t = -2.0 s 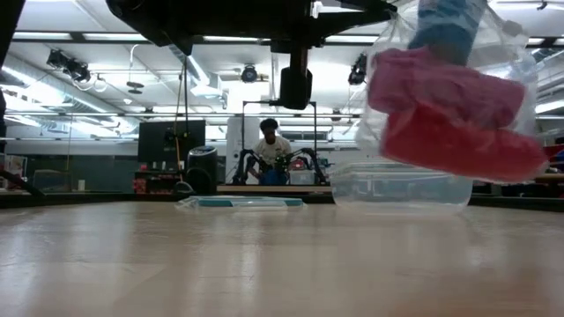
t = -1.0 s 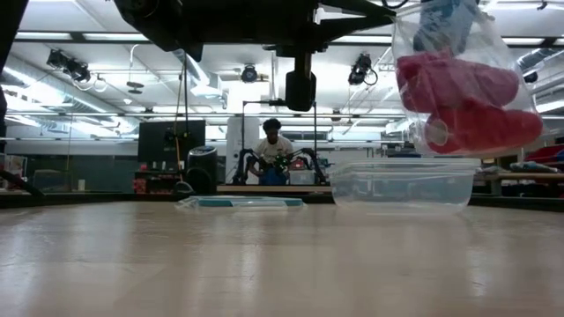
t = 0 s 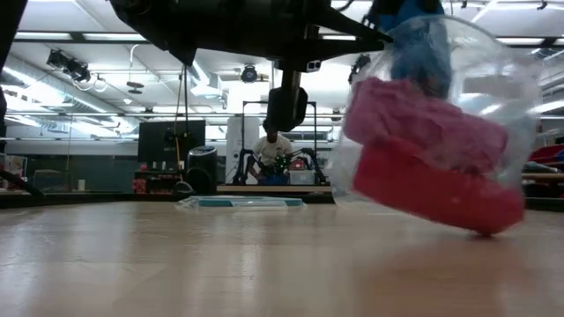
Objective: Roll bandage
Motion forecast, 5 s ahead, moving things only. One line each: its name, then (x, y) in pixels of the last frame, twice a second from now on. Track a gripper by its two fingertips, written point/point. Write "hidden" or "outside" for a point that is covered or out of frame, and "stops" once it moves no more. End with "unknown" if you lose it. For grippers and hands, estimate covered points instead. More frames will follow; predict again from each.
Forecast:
clear zip bag: (439, 122) (485, 113) (454, 118) (456, 122) (453, 124) (450, 126) (442, 127) (440, 128) (441, 128) (443, 128) (425, 128)
red bandage roll: (438, 190) (513, 166) (461, 180) (466, 182) (461, 185) (456, 188) (448, 186) (448, 185) (450, 186) (452, 187) (428, 174)
pink bandage roll: (425, 125) (492, 109) (443, 122) (448, 120) (445, 121) (441, 123) (437, 122) (437, 122) (439, 122) (440, 123) (425, 115)
blue bandage roll: (416, 42) (479, 44) (448, 33) (455, 37) (461, 47) (467, 57) (462, 62) (459, 63) (459, 63) (458, 64) (457, 79)
robot's left gripper: (390, 43)/(390, 42) (391, 41)/(391, 40) (392, 36)/(392, 35) (392, 32)/(393, 31) stops
robot's right gripper: (428, 16)/(412, 42) (483, 16)/(464, 43) outside/(438, 27) (458, 2)/(440, 29) (461, 20)/(444, 47) (469, 19)/(449, 47) outside/(412, 49) (428, 16)/(414, 55) (446, 24)/(432, 59) (426, 17)/(412, 54) (426, 39)/(410, 74)

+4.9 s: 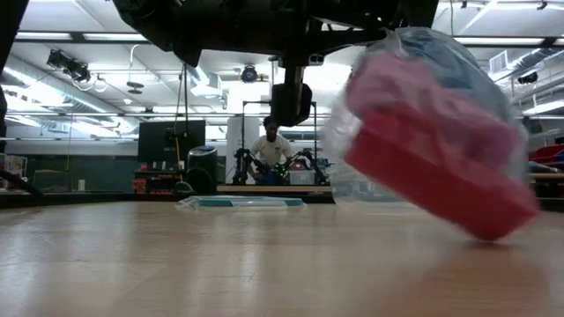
clear zip bag: (428, 129) (412, 123) (416, 128) (410, 126) (402, 123) (395, 123) (408, 119) (418, 118) (417, 120) (398, 115) (395, 107)
red bandage roll: (440, 174) (379, 173) (412, 175) (399, 171) (365, 172) (342, 175) (371, 174) (390, 175) (390, 175) (357, 158) (359, 138)
pink bandage roll: (432, 114) (397, 119) (412, 115) (406, 113) (386, 119) (373, 128) (390, 125) (401, 122) (402, 122) (382, 113) (385, 98)
blue bandage roll: (458, 79) (451, 77) (457, 77) (450, 84) (439, 83) (429, 85) (435, 79) (443, 74) (444, 76) (432, 82) (428, 80)
robot's right gripper: (424, 37)/(410, 72) (427, 20)/(409, 63) (440, 36)/(427, 70) (443, 38)/(426, 73) (428, 36)/(414, 74) (398, 34)/(387, 72) (396, 47)/(384, 78) (414, 24)/(402, 56) (443, 22)/(425, 56) (422, 29)/(406, 63) (393, 43)/(382, 76)

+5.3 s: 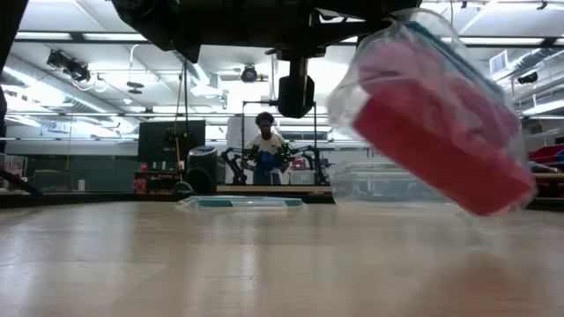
clear zip bag: (432, 110) (425, 114) (419, 117) (415, 119) (412, 120) (404, 115) (401, 112) (415, 118) (404, 119) (400, 118) (393, 98)
red bandage roll: (443, 148) (430, 157) (416, 167) (404, 171) (394, 172) (380, 166) (379, 162) (416, 167) (396, 165) (401, 160) (395, 120)
pink bandage roll: (438, 95) (428, 104) (419, 113) (411, 118) (405, 120) (396, 118) (394, 116) (418, 114) (404, 115) (409, 113) (404, 90)
blue bandage roll: (454, 67) (451, 71) (447, 75) (444, 76) (440, 76) (433, 76) (430, 76) (440, 76) (433, 84) (432, 82) (419, 73)
robot's right gripper: (396, 36)/(386, 71) (391, 25)/(387, 59) (436, 38)/(425, 65) (440, 37)/(427, 67) (417, 36)/(406, 67) (405, 43)/(398, 76) (392, 42)/(388, 73) (416, 35)/(412, 61) (436, 54)/(430, 78) (413, 47)/(409, 75) (400, 50)/(398, 79)

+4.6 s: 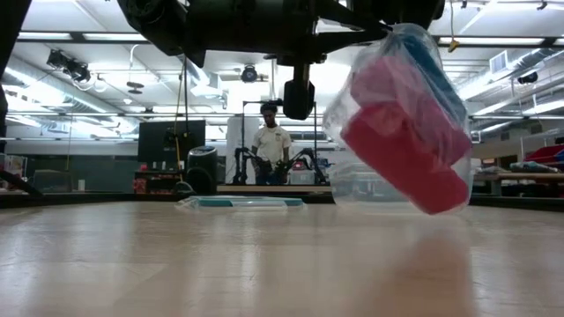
clear zip bag: (400, 118) (391, 92) (396, 67) (397, 81) (411, 86) (409, 70) (416, 31) (421, 6) (425, 0) (414, 0) (398, 0)
red bandage roll: (404, 158) (393, 111) (386, 74) (361, 121) (406, 133) (378, 122) (388, 84) (400, 60) (413, 33) (403, 27) (387, 26)
pink bandage roll: (411, 112) (402, 85) (408, 54) (384, 83) (413, 86) (397, 74) (406, 35) (414, 14) (424, 2) (415, 0) (400, 0)
blue bandage roll: (432, 81) (416, 70) (441, 51) (427, 60) (438, 56) (435, 42) (454, 9) (458, 0) hidden hidden hidden
robot's left gripper: (390, 33)/(390, 32) (389, 33)/(389, 32) (389, 29)/(389, 28) (387, 27)/(387, 27) (390, 12)/(390, 11) outside outside outside outside outside outside
robot's right gripper: (411, 49)/(407, 77) (399, 48)/(398, 78) (399, 32)/(396, 66) (411, 19)/(406, 58) (421, 29)/(418, 60) outside/(461, 30) outside/(483, 35) outside/(512, 24) outside/(509, 7) outside outside/(472, 1)

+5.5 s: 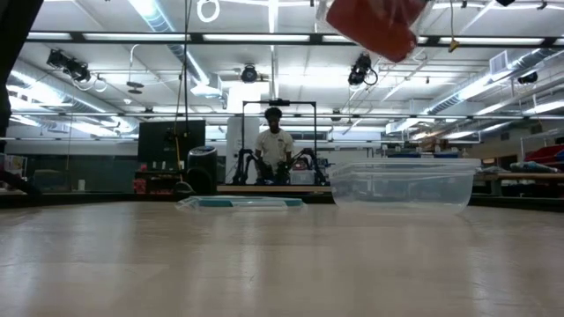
clear zip bag: (382, 0) (378, 0) (390, 0) (426, 0) (412, 0) (449, 7) (418, 16) (397, 21) (388, 19) (389, 17) (400, 17)
red bandage roll: (371, 25) (368, 23) (386, 19) (430, 5) (416, 13) (485, 30) (448, 45) (424, 51) (412, 47) (420, 51) (434, 55)
pink bandage roll: (386, 0) (383, 0) (381, 0) hidden hidden (448, 9) (414, 24) (391, 31) (382, 26) (385, 26) (399, 27)
blue bandage roll: hidden hidden hidden hidden hidden (412, 0) (388, 6) (371, 7) (361, 2) (360, 1) (370, 0)

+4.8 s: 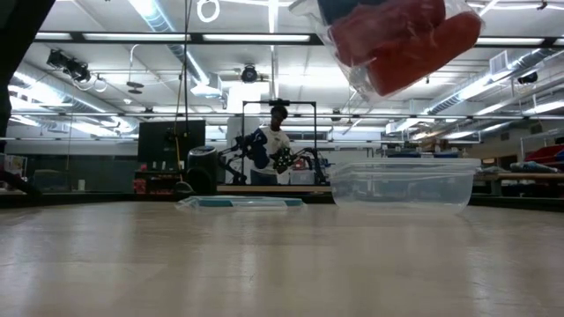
clear zip bag: (390, 16) (414, 18) (407, 16) (402, 16) (398, 14) (398, 14) (392, 17) (384, 24) (386, 43) (403, 78) (402, 89)
red bandage roll: (424, 53) (449, 59) (430, 67) (418, 67) (414, 66) (414, 65) (415, 63) (413, 61) (416, 72) (435, 100) (433, 113)
pink bandage roll: (387, 26) (417, 29) (407, 33) (400, 29) (396, 25) (397, 24) (389, 28) (382, 33) (386, 51) (405, 86) (403, 98)
blue bandage roll: (360, 0) (386, 0) (383, 0) (379, 0) hidden hidden hidden (361, 4) (369, 24) (385, 61) (383, 74)
robot's right gripper: outside outside outside outside outside outside outside outside outside (409, 19)/(409, 19) (406, 44)/(406, 44)

